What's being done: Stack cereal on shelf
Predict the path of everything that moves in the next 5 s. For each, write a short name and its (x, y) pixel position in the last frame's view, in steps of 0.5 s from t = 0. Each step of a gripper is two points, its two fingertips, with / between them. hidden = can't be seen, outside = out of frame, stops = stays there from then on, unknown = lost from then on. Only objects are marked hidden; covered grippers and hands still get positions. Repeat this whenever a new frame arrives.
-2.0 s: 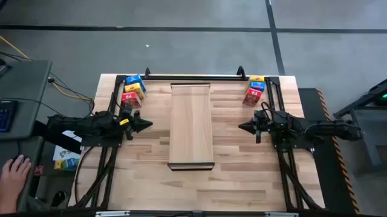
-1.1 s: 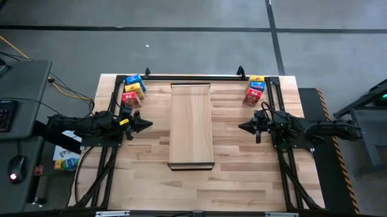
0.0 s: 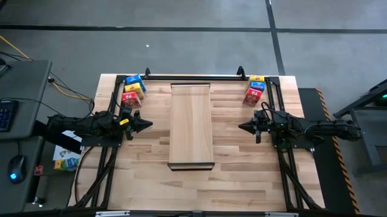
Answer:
robot's left gripper: (152, 124)/(152, 124) (152, 124)/(152, 124) (152, 124)/(152, 124) (152, 124)/(152, 124) (152, 124)/(152, 124) (150, 112)/(150, 112) (150, 93)/(151, 94) (134, 94)/(141, 100) (126, 92)/(133, 98) (129, 95)/(134, 102) (127, 93)/(131, 101)

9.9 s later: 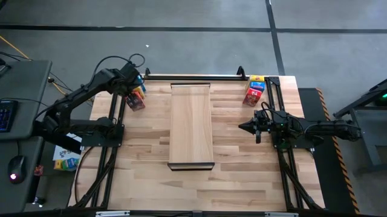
red cereal box: (135, 102) (135, 102) (135, 102) (135, 102) (135, 102) (136, 102) (137, 104) (155, 90) (178, 88) (179, 90) (178, 91)
robot's left gripper: (128, 90)/(133, 97) (125, 87)/(132, 95) (130, 89)/(136, 97) (131, 92)/(137, 100) (131, 95)/(137, 103) (129, 98)/(135, 106) (133, 102)/(136, 105) (148, 82)/(151, 87) (172, 84)/(175, 89) (171, 87)/(174, 92) (171, 86)/(175, 93)

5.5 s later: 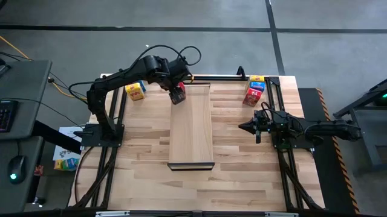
robot's left gripper: (174, 84)/(178, 92) (175, 77)/(179, 85) (167, 74)/(168, 74) (161, 86)/(161, 86) (171, 90)/(171, 90) (173, 97)/(173, 97) (172, 104)/(172, 104) (178, 115)/(178, 115) (182, 107)/(182, 107) (181, 102)/(181, 102) (180, 100)/(180, 100)

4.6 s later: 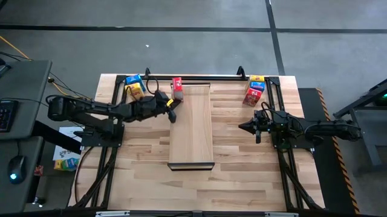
red cereal box: (252, 97) (252, 97) (252, 97) (252, 97) (252, 97) (252, 97) (252, 97) (252, 97) (251, 97) (248, 99) (244, 100)
robot's left gripper: (181, 101)/(181, 101) (180, 99)/(180, 99) (180, 99)/(180, 99) (172, 102)/(172, 102) (161, 98)/(161, 98) stops
robot's right gripper: (239, 126)/(239, 126) (239, 126)/(239, 126) (239, 126)/(239, 126) (239, 126)/(239, 126) (239, 126)/(239, 126) (249, 100)/(249, 100) (254, 88)/(256, 86) (251, 96)/(259, 90) (249, 97)/(257, 91) (244, 97)/(252, 93) (241, 96)/(249, 90)

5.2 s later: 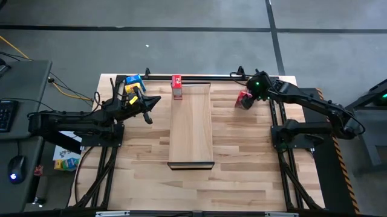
red cereal box: (244, 100) (244, 100) (239, 98) (235, 96) (219, 95) (203, 94) (201, 92) (200, 91) (199, 92) stops
robot's right gripper: (242, 96)/(249, 90) (242, 101)/(247, 93) (242, 101)/(247, 95) (239, 99)/(241, 95) (218, 96)/(220, 91) (203, 98)/(204, 92) (201, 95)/(203, 88) (201, 94)/(203, 86) (200, 95)/(201, 87) (199, 95)/(201, 87) (198, 92)/(200, 81)

